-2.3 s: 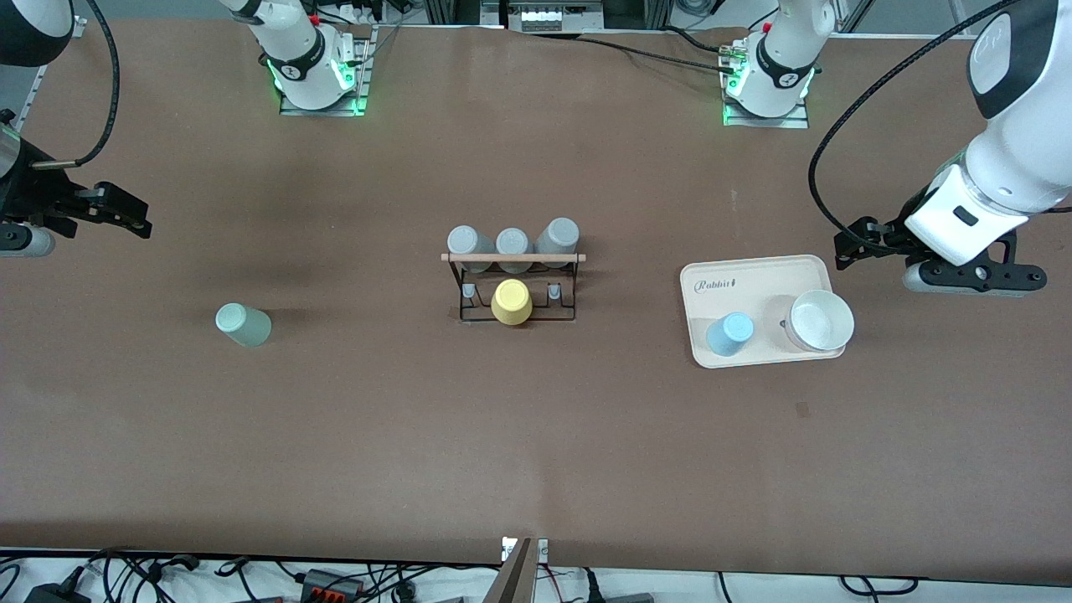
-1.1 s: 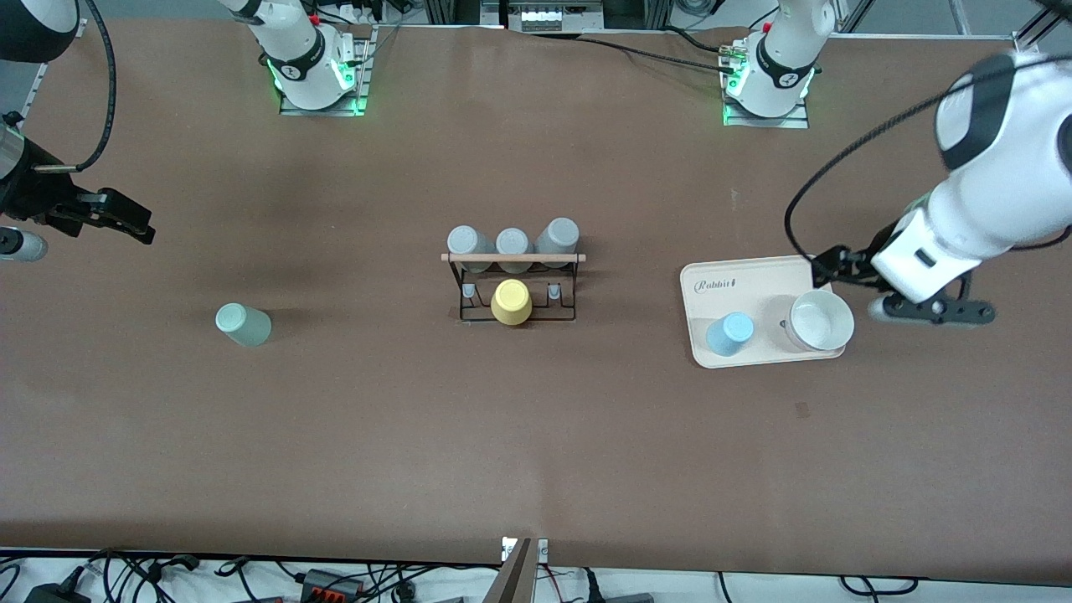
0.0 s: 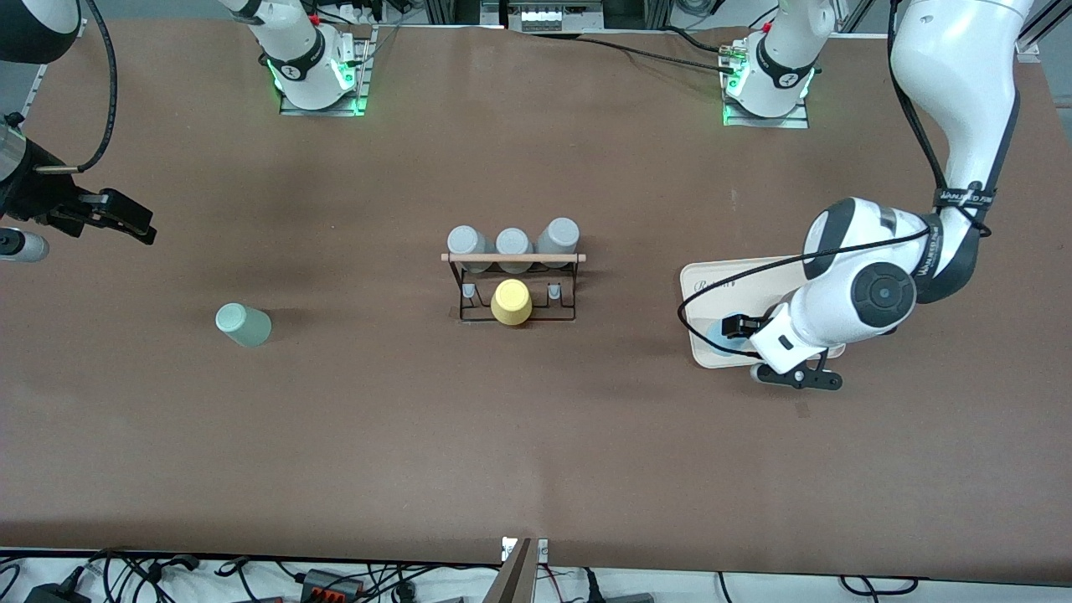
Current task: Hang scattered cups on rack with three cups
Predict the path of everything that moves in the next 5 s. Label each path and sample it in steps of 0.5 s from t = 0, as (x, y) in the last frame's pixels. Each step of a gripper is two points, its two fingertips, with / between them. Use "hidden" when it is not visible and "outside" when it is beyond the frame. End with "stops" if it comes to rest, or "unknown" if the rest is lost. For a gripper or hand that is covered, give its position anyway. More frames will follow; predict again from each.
light blue cup: (729, 333) (729, 333) (729, 333) (729, 333) (729, 333) (729, 333) hidden (623, 305) hidden hidden hidden
robot's left gripper: (731, 334)/(780, 340) (716, 333)/(763, 338) (712, 331)/(759, 335) (713, 338)/(757, 341) (722, 339)/(760, 343) (722, 336)/(756, 339) (710, 328)/(743, 331) (642, 311)/(679, 314) (570, 288)/(607, 286) (554, 289)/(588, 286) (542, 288)/(576, 285)
robot's right gripper: (83, 231)/(149, 238) (83, 231)/(149, 238) (83, 231)/(149, 238) (83, 231)/(149, 238) (83, 231)/(149, 238) (83, 231)/(149, 238) (83, 231)/(150, 238) (83, 231)/(150, 238) (86, 231)/(152, 238) (121, 269)/(181, 277) (180, 319)/(232, 320)

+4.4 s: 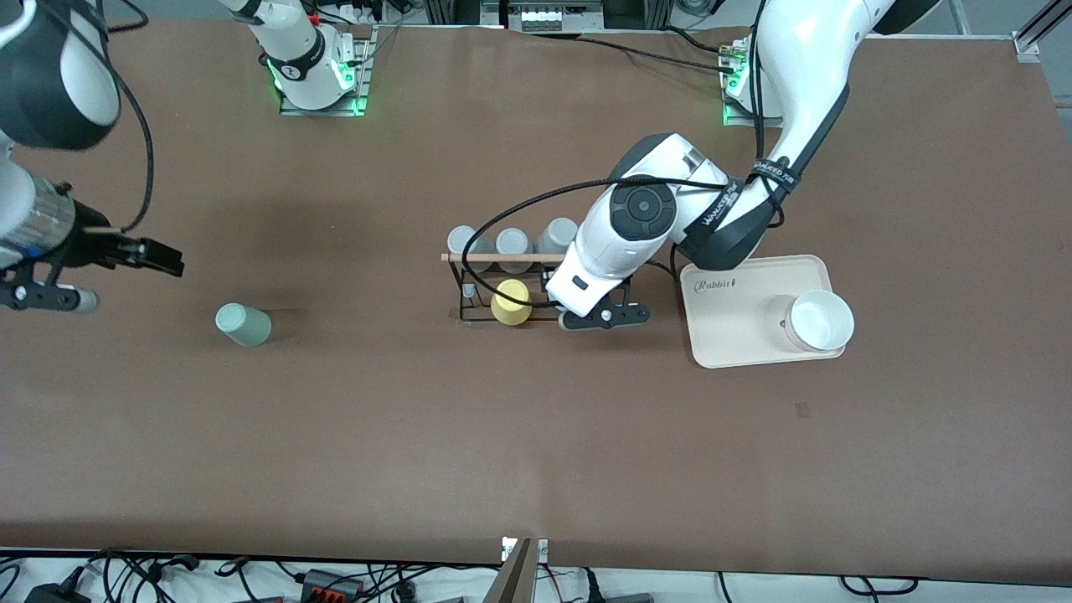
pale green cup: (243, 325) (243, 325) (243, 325) (243, 325) (248, 328) (304, 320) (373, 310) (443, 297) (465, 298) stops
robot's left gripper: (555, 290)/(590, 287) (543, 286)/(578, 283) (548, 301)/(581, 298) (543, 304)/(591, 300) (640, 345)/(692, 330) (771, 315)/(831, 302) (797, 283)/(860, 276) (796, 269)/(859, 263) (813, 273)/(873, 268) (822, 267)/(886, 261) (828, 264)/(892, 258)
robot's right gripper: (116, 261)/(177, 269) (174, 314)/(227, 317) (205, 323)/(253, 322) (207, 322)/(251, 319) (217, 324)/(248, 322) (248, 324)/(282, 322) (342, 305)/(376, 309) (414, 282)/(449, 290) (439, 282)/(472, 291) (447, 289)/(478, 297) (429, 295)/(479, 307)

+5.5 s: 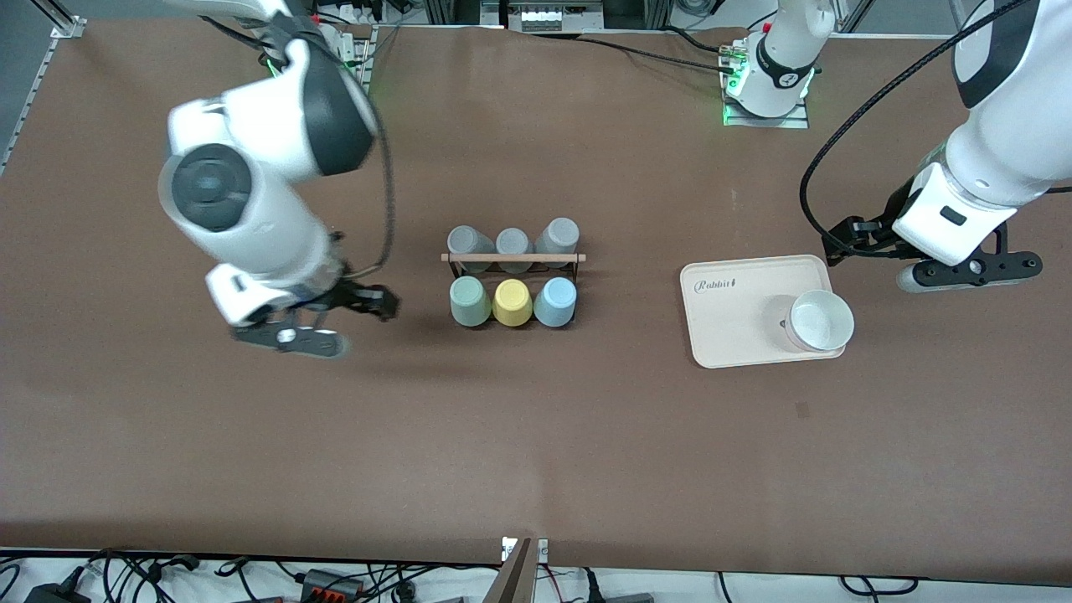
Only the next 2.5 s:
robot's right gripper: (326, 304)/(384, 315) (179, 293)/(244, 305) (66, 258)/(132, 269) (78, 245)/(144, 254) (80, 226)/(142, 236) (97, 217)/(158, 228)

